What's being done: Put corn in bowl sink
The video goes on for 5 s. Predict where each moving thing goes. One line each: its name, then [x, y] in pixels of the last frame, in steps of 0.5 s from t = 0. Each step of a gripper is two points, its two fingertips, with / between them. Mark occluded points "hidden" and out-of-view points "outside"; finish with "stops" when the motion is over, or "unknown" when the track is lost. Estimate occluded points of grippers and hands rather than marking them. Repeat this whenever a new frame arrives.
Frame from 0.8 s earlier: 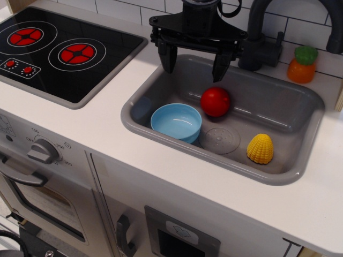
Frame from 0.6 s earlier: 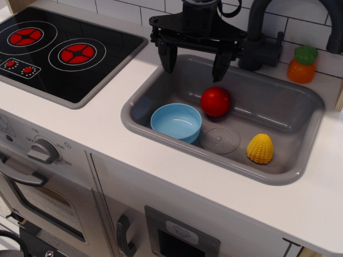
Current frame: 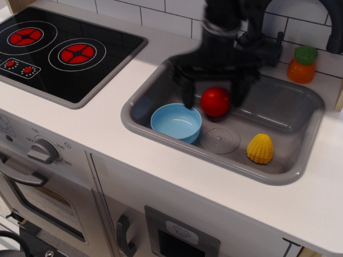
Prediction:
yellow toy corn: [260, 149] [260, 149] [260, 149] [260, 149] [237, 132] [208, 111] [179, 89] [170, 98] [170, 116] [170, 124] [172, 125]
black robot gripper: [189, 108]/[236, 107] [222, 124]/[266, 122] [232, 137]/[272, 136] [243, 150]/[278, 149] [222, 137]/[254, 135] [193, 116]/[224, 114] [163, 96]/[194, 92] [155, 105]/[185, 102] [151, 112]/[186, 109] [150, 106]/[190, 102] [152, 90]/[196, 86]

